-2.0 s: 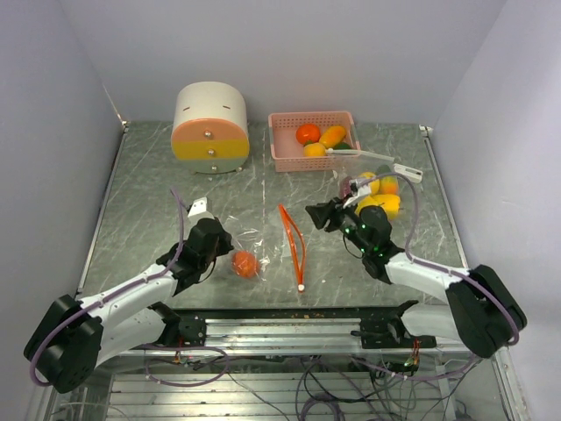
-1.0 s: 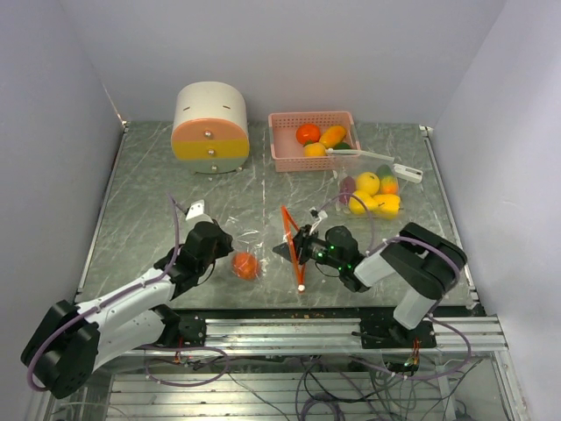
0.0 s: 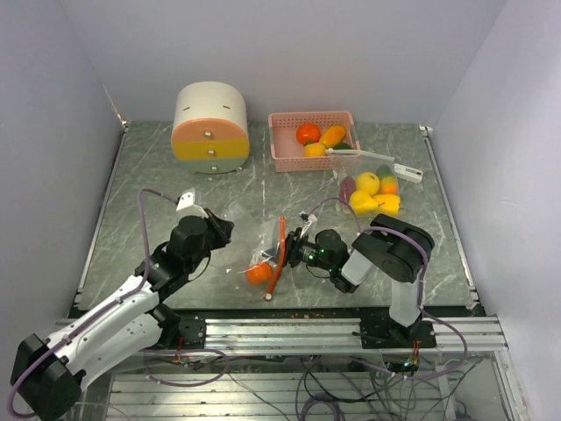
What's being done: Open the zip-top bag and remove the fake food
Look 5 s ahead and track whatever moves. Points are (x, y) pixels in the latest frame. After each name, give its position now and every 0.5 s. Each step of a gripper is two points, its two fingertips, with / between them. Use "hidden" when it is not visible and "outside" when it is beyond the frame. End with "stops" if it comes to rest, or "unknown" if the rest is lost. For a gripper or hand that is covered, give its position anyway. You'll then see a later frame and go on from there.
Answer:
clear bag with orange zipper: (256, 247) (259, 254) (261, 262) (261, 266) (259, 263) (257, 261) (256, 260) (253, 261) stops
small orange toy pumpkin: (259, 274) (267, 280) (268, 285) (272, 275) (283, 247) (294, 219) (287, 155) (282, 137) (290, 146) stops
robot's left gripper: (231, 223)/(231, 223) (230, 233)/(230, 233) (229, 240)/(229, 240) (228, 240)/(228, 240) (222, 239)/(222, 239) (219, 238)/(219, 238) (219, 241)/(219, 241) (215, 241)/(215, 241) stops
robot's right gripper: (263, 253)/(268, 250) (261, 259)/(271, 252) (257, 277)/(265, 263) (257, 301)/(264, 282) (260, 286)/(272, 270) (282, 231)/(300, 223) (272, 152)/(293, 149) (267, 131)/(288, 129) (273, 136)/(298, 131) (273, 144)/(300, 136) (252, 231)/(273, 213)

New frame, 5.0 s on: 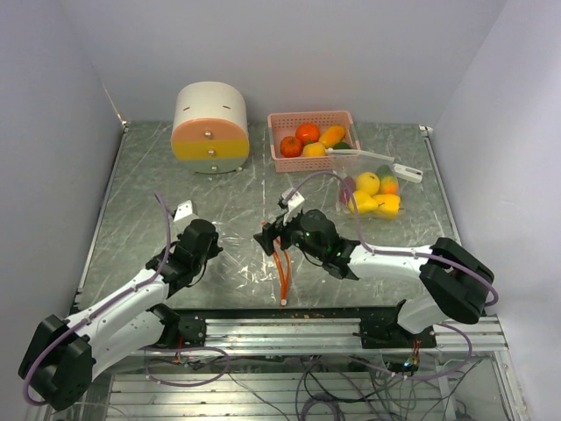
clear bag with orange zipper: (252, 261) (254, 257) (258, 251) (261, 250) (271, 248) (270, 247) (239, 243) (202, 233) (185, 228) (180, 226) (178, 225)
white-zipper clear bag of fake food: (367, 186) (367, 186) (367, 186) (367, 186) (367, 186) (367, 186) (367, 186) (367, 186) (365, 186) (357, 188) (330, 194)
robot's left gripper: (213, 239)/(213, 239) (214, 241)/(214, 241) (217, 239)/(217, 239) (200, 219)/(214, 212) (251, 244)/(251, 244) (250, 249)/(250, 249) (223, 236)/(223, 236) (174, 236)/(174, 236) (160, 225)/(160, 224) (147, 217)/(153, 205) (168, 229)/(175, 218)
robot's right gripper: (254, 235)/(276, 218) (270, 225)/(271, 224) (286, 214)/(288, 214) (292, 215)/(293, 215) (287, 211)/(288, 211) (283, 211)/(284, 211) (295, 188)/(322, 187) (340, 186)/(368, 192) (345, 198)/(369, 202) (342, 206)/(346, 207) (296, 213)/(298, 213)

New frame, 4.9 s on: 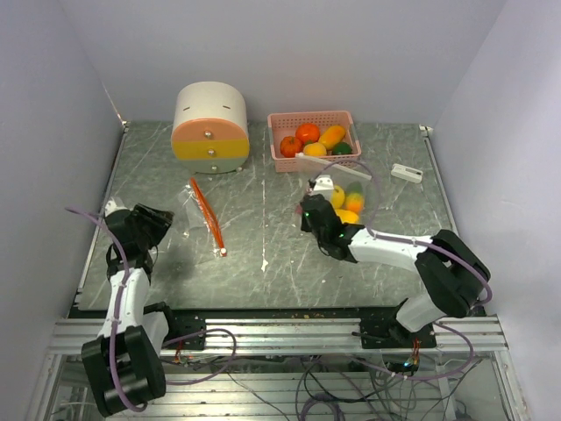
white-zipper clear bag of fake food: (333, 192) (300, 207) (300, 207) (281, 210) (276, 214) (276, 214) (276, 214) (276, 214) (276, 214) (277, 218) (282, 208)
robot's left gripper: (164, 225)/(171, 214) (189, 225)/(199, 216) (227, 224)/(240, 219) (232, 226)/(246, 222) (230, 215)/(244, 211) (236, 217)/(250, 213) stops
robot's right gripper: (303, 212)/(305, 212) (273, 211)/(298, 206) (335, 211)/(345, 213) (285, 245)/(292, 244) (295, 210)/(315, 210) (312, 193)/(329, 197) (293, 185)/(303, 186) (295, 186)/(296, 187) (290, 186)/(297, 186) (289, 188)/(289, 188) (291, 175)/(292, 174)

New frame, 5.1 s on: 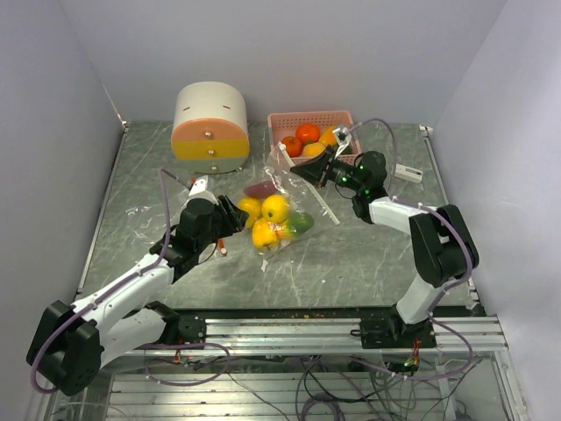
white-zipper clear bag of fake food: (283, 203) (299, 217) (314, 231) (317, 231) (312, 237) (310, 239) (307, 241) (306, 243) (299, 243) (287, 242) (292, 244)
robot's left gripper: (233, 217)/(246, 214) (235, 201)/(247, 201) (275, 203)/(281, 216) (282, 201)/(286, 232) (284, 192)/(288, 223) (290, 204)/(290, 210) (290, 200)/(289, 221) (290, 208)/(290, 215) (289, 212)/(289, 212) stops
robot's right gripper: (291, 169)/(291, 168) (298, 163)/(299, 162) (312, 202)/(312, 201) (312, 210)/(312, 209) (309, 214)/(309, 213) (307, 215)/(307, 214) (307, 214)/(307, 213) (306, 212)/(307, 211) (299, 221)/(299, 220) (282, 223)/(284, 212) (282, 205)/(289, 189)

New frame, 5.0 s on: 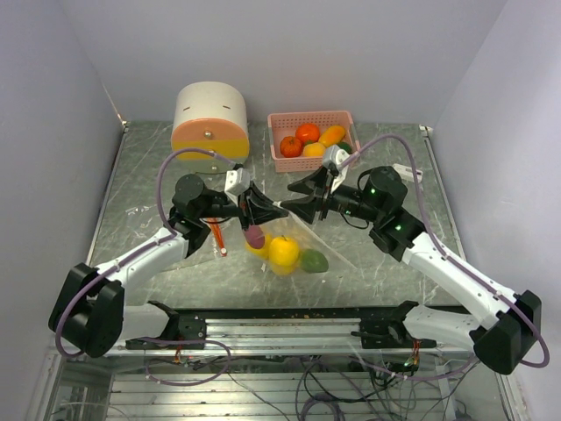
white-zipper clear bag of fake food: (293, 245) (293, 244) (292, 244) (289, 241) (273, 228) (257, 213) (264, 214) (271, 221) (271, 221) (271, 221) (277, 219)
robot's left gripper: (287, 214)/(287, 214) (287, 215)/(287, 215) (286, 216)/(286, 216) (283, 212)/(283, 212) (259, 188)/(259, 188) (238, 172)/(238, 172) (257, 183)/(257, 183) (263, 197)/(263, 197) stops
robot's right gripper: (281, 202)/(287, 187) (278, 202)/(280, 193) (277, 202)/(277, 198) (279, 201)/(279, 199) (289, 209)/(290, 207) (305, 217)/(306, 216) (299, 219)/(305, 209) (294, 211)/(301, 202) (288, 213)/(294, 204) (284, 217)/(291, 209) (292, 206)/(293, 205)

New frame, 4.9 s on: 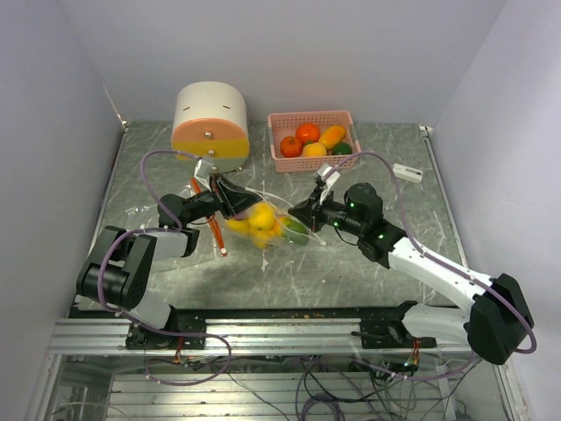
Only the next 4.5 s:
white-zipper clear bag of fake food: (271, 220) (295, 216) (320, 213) (329, 213) (329, 215) (329, 215) (332, 214) stops
robot's left gripper: (263, 198)/(263, 198) (261, 187)/(266, 198) (262, 183)/(270, 190) (287, 218)/(296, 224) (307, 228)/(315, 231) (311, 219)/(319, 221) (303, 230)/(314, 232) (315, 228)/(327, 232) (318, 228)/(324, 231) (328, 238)/(342, 253)
robot's right gripper: (289, 210)/(290, 209) (318, 175)/(319, 175) (340, 167)/(341, 167) (309, 216)/(310, 216) (309, 208)/(310, 208) (312, 208)/(313, 208) (313, 210)/(314, 209) (310, 212)/(311, 212) stops

